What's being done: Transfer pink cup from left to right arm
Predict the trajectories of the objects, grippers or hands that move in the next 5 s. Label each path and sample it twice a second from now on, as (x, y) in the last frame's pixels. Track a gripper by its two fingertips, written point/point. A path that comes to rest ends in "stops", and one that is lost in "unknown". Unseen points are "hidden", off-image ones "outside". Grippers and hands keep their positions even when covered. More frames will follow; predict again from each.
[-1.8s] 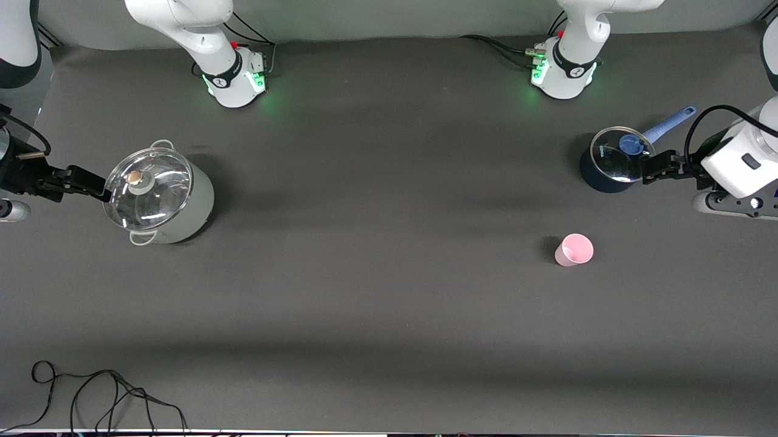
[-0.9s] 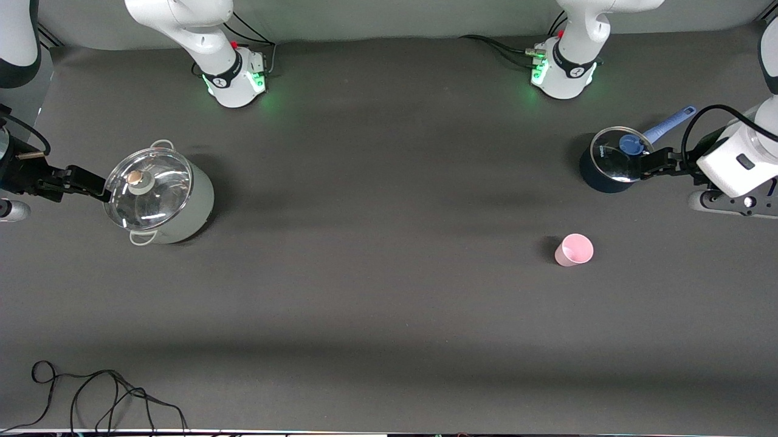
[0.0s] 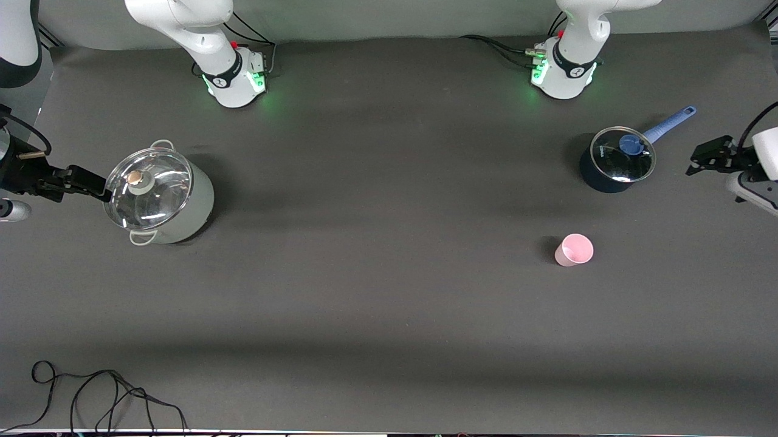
pink cup: (574, 250) (574, 250) (574, 250) (574, 250) (574, 250) (574, 250) (573, 251) (571, 253) (568, 255) (564, 258) (558, 264)
robot's left gripper: (692, 172)/(737, 198) (714, 188)/(742, 227) (695, 225)/(711, 264) (657, 241)/(668, 275) (644, 251)/(656, 283) (609, 241)/(617, 273) (583, 242)/(590, 273) (571, 242)/(576, 274) (565, 243)/(570, 275) (557, 245)/(562, 277) (544, 251)/(548, 275)

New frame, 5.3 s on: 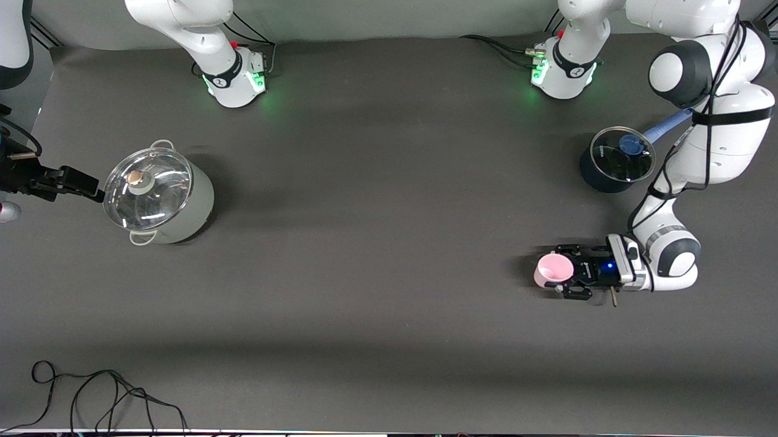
pink cup: (553, 271) (504, 294) (450, 303) (379, 298) (309, 253) (266, 217) (255, 202) stops
robot's left gripper: (540, 260)/(545, 284) (492, 283)/(498, 308) (432, 296)/(441, 324) (361, 290)/(372, 320) (279, 247)/(294, 277) (245, 209)/(261, 238) (237, 194)/(253, 223) stops
robot's right gripper: (57, 197)/(101, 198) (46, 184)/(85, 197) (43, 145)/(64, 178) (54, 139)/(73, 172) (74, 141)/(97, 172) (82, 144)/(105, 174) (112, 150)/(141, 180) (169, 150)/(207, 179) (202, 167)/(239, 195) (212, 178)/(248, 207) (227, 179)/(260, 209)

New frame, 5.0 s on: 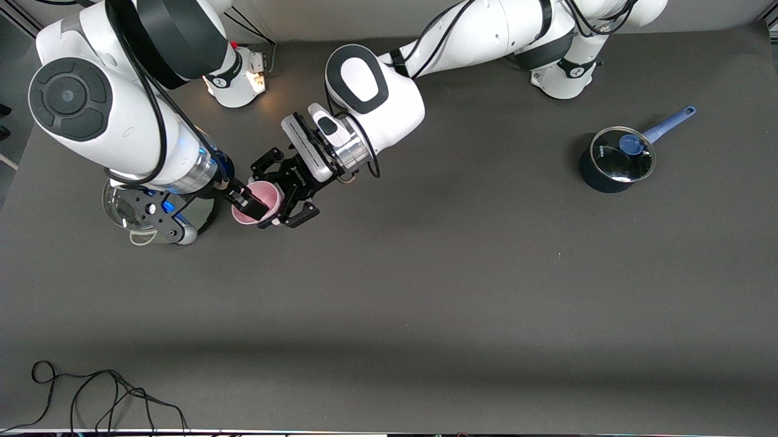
pink cup: (257, 203) (257, 203) (257, 203) (257, 204) (258, 205) (260, 207) (262, 210) (251, 219) (180, 245) (76, 271) (69, 301)
robot's left gripper: (239, 199)/(257, 228) (240, 199)/(257, 228) (240, 199)/(257, 228) (240, 200)/(257, 228) (242, 204)/(260, 232) (242, 203)/(260, 231) (245, 207)/(265, 237) (246, 202)/(273, 240) (268, 227)/(294, 263) (323, 250)/(341, 290) (438, 253)/(440, 294)
robot's right gripper: (227, 178)/(261, 208) (220, 180)/(255, 209) (214, 186)/(257, 204) (208, 193)/(254, 200) (227, 201)/(246, 204) (239, 206)/(242, 206) (242, 210)/(245, 210) (237, 213)/(240, 214) (162, 242)/(164, 242) (32, 263)/(34, 263) (43, 298)/(45, 298)

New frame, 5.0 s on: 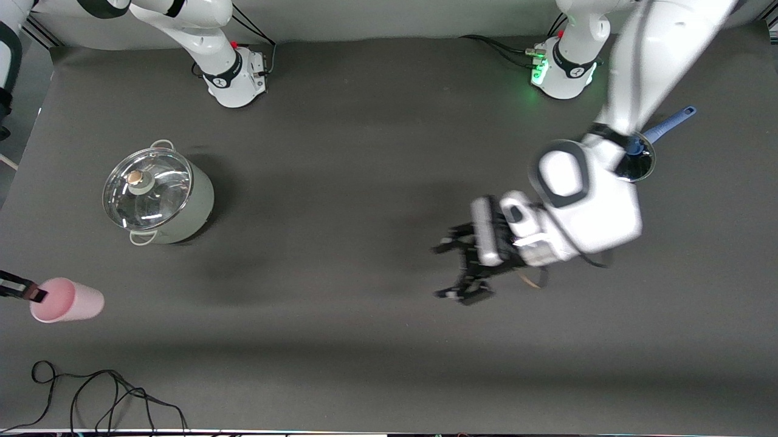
pink cup: (67, 300) (125, 323) (149, 315) stops
robot's left gripper: (431, 253)/(435, 294) (586, 222)/(581, 264) (661, 196)/(688, 240) (653, 196)/(706, 214) (617, 192)/(663, 200) (599, 189)/(646, 198) (603, 189)/(652, 196) (633, 191)/(685, 192) (631, 201)/(681, 202) (642, 200)/(694, 206) (639, 201)/(690, 207)
robot's right gripper: (40, 296)/(42, 297) (102, 321)/(104, 321) (130, 314)/(131, 314) (133, 316)/(134, 316) (129, 317)/(139, 317) (101, 301)/(134, 298) (43, 253)/(85, 246) (17, 208)/(64, 202) (59, 202)/(105, 198) (49, 196)/(95, 195) (48, 194)/(94, 194)

